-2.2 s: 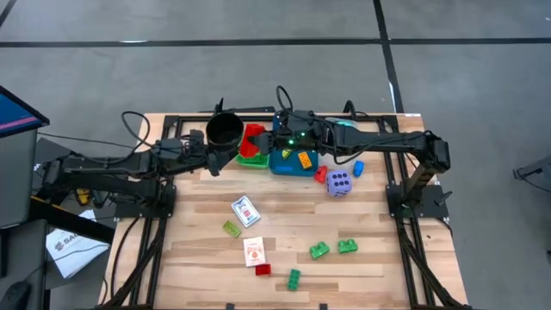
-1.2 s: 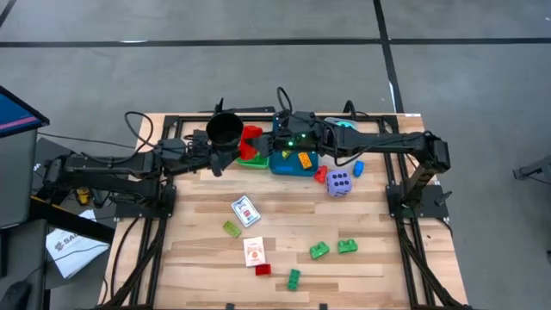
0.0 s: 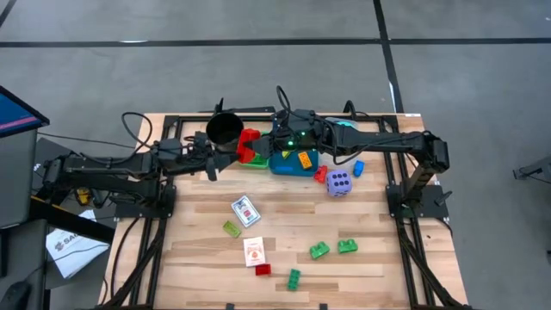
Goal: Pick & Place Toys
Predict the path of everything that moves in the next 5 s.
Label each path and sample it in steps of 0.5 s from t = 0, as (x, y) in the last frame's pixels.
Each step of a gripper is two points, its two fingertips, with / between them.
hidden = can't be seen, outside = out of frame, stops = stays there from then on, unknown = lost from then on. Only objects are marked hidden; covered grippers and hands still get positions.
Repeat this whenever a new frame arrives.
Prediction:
robot's left gripper: (242, 153)/(242, 154) (242, 155)/(242, 155) (241, 155)/(241, 155) (231, 153)/(231, 153) (245, 153)/(245, 153) (247, 147)/(247, 147) (245, 148)/(247, 148) (248, 146)/(253, 146) (242, 151)/(242, 154) (244, 177)/(243, 182) (248, 203)/(246, 210)
robot's right gripper: (243, 147)/(250, 143) (241, 145)/(251, 141) (244, 143)/(255, 139) (253, 136)/(265, 131) (257, 134)/(268, 128) (255, 149)/(264, 141) (255, 156)/(264, 147) (258, 167)/(266, 156) (275, 192)/(276, 176) (285, 212)/(292, 199) (299, 231)/(306, 219)

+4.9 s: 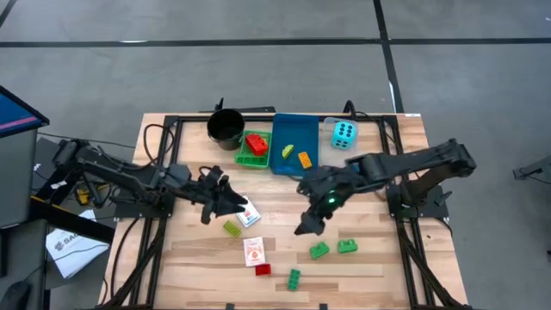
robot's left gripper: (248, 202)/(246, 209) (250, 191)/(247, 197) (248, 174)/(246, 179) (259, 181)/(258, 185) stops
robot's right gripper: (295, 233)/(302, 221) (335, 232)/(340, 214) (361, 242)/(364, 220) (338, 257)/(340, 238) (322, 259)/(324, 242) (320, 265)/(319, 248) (319, 260)/(317, 243) (320, 260)/(319, 242) (318, 256)/(316, 239) (314, 251)/(311, 234) (313, 251)/(311, 234)

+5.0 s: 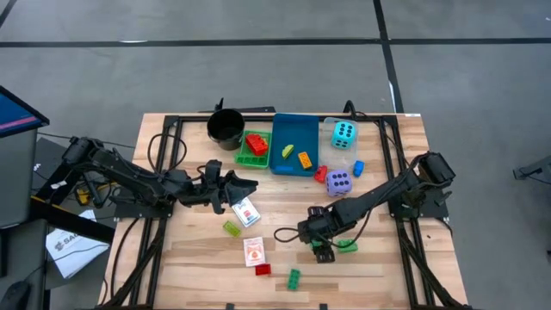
green brick: (319, 247) (317, 247) (316, 246) (315, 245) hidden (267, 186) (258, 154) (250, 141) (243, 153) stops
robot's left gripper: (258, 184)/(256, 188) (258, 184)/(256, 188) (258, 184)/(256, 188) (258, 183)/(256, 188) (223, 165)/(221, 172) (212, 168)/(211, 175) (212, 157)/(214, 163) (207, 146)/(211, 151) stops
robot's right gripper: (313, 251)/(311, 234) (315, 253)/(312, 237) (317, 251)/(315, 236) (311, 248)/(312, 239) (282, 225)/(286, 215) (260, 191)/(267, 184) (259, 153)/(266, 146) (245, 137)/(251, 132) (242, 158)/(248, 153) (247, 147)/(254, 142) (247, 147)/(255, 141)

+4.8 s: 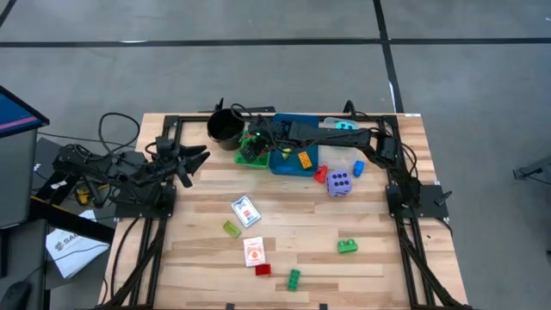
robot's left gripper: (208, 147)/(211, 153) (208, 147)/(211, 153) (208, 147)/(211, 153) (208, 147)/(211, 153) (208, 147)/(211, 151) (232, 157)/(231, 162) (255, 174)/(255, 179) (251, 191)/(249, 199) (230, 223)/(227, 231) (224, 233)/(222, 240) (226, 232)/(224, 241)
robot's right gripper: (248, 145)/(255, 140) (245, 148)/(252, 142) (240, 149)/(247, 143) (239, 142)/(246, 132) (243, 150)/(246, 138) (288, 214)/(281, 197) (319, 199)/(320, 182) (306, 217)/(314, 203) (272, 241)/(281, 229) (258, 233)/(266, 221) (253, 227)/(261, 216)

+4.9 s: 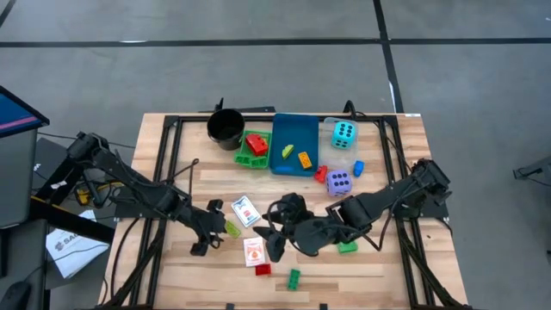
lime rectangular brick: (232, 229) (232, 229) (232, 229) (232, 229) (231, 227) (231, 223) (231, 219) (214, 207) (220, 211) (228, 212) (232, 209)
robot's left gripper: (226, 234)/(223, 241) (230, 222)/(227, 239) (232, 221)/(227, 238) (237, 225)/(232, 242) (236, 227)/(232, 242) (232, 234)/(231, 241) (235, 216)/(234, 223) (218, 200)/(216, 201) (230, 214)/(227, 214) (236, 208)/(231, 208) (240, 207)/(235, 207)
robot's right gripper: (254, 228)/(262, 217) (253, 227)/(261, 216) (253, 230)/(261, 219) (253, 231)/(261, 219) (253, 231)/(261, 219) (252, 231)/(260, 219) (253, 225)/(260, 212) (243, 209)/(247, 193) (239, 209)/(239, 192) (240, 214)/(239, 197) (239, 214)/(238, 197)

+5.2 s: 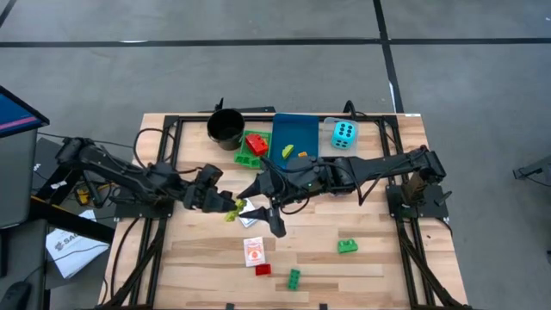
lime rectangular brick: (235, 210) (233, 206) (232, 208) (232, 204) (247, 195) (277, 159) (294, 137) hidden hidden (294, 160) (294, 160)
robot's left gripper: (243, 208)/(238, 207) (241, 203)/(235, 202) (241, 205)/(235, 204) (249, 193)/(238, 192) (250, 185)/(239, 187) (246, 188)/(240, 199) stops
robot's right gripper: (239, 215)/(237, 198) (238, 213)/(237, 199) (238, 207)/(238, 203) (238, 205)/(237, 201) (251, 206)/(251, 203) (292, 156)/(294, 153) (295, 141)/(297, 139) (300, 147)/(302, 145) (294, 150)/(304, 144) (286, 181)/(296, 171) (273, 229)/(280, 216)

